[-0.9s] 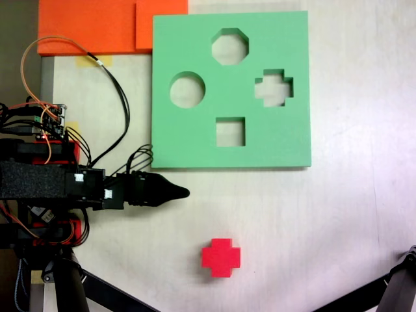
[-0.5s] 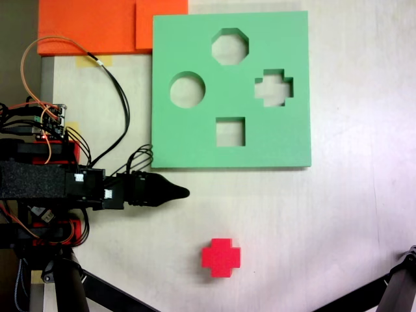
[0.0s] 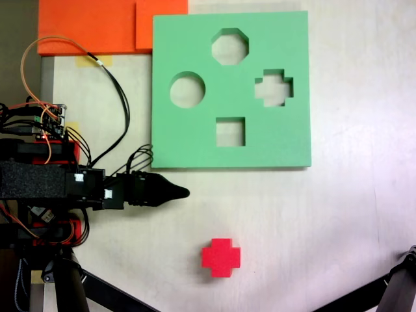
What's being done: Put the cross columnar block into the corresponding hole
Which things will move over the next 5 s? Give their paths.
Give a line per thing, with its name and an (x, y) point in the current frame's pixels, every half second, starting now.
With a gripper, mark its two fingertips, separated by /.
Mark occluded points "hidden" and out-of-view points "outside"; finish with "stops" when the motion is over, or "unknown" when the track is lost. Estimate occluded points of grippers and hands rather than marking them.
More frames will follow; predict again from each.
red cross-shaped block: (221, 258) (221, 258) (221, 258) (221, 258) (221, 258) (221, 258) (222, 257) (219, 252) (216, 222) (242, 155) (267, 88)
black robot gripper: (188, 192)/(189, 194) (174, 190)/(174, 228) (182, 191)/(176, 238) (209, 217)/(196, 288) (220, 227)/(207, 293) (227, 235)/(215, 300) (229, 236)/(220, 285) (223, 227)/(216, 273) (215, 189)/(209, 239) (235, 125)/(232, 174) (255, 61)/(255, 109)

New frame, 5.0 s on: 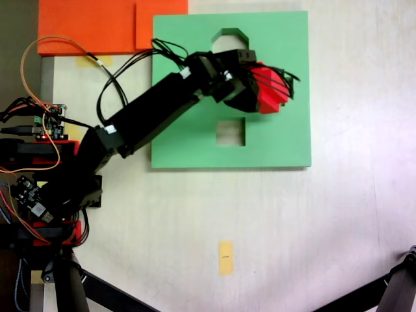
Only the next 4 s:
red cross-shaped block: (267, 88) (270, 82) (273, 82) stops
black robot gripper: (255, 61)/(255, 109) (259, 55)/(258, 103) (262, 54)/(261, 101) (263, 55)/(263, 103) (266, 54)/(266, 108) (257, 58)/(263, 103) (229, 70)/(248, 84) (222, 183)/(231, 194) (187, 196)/(189, 198)

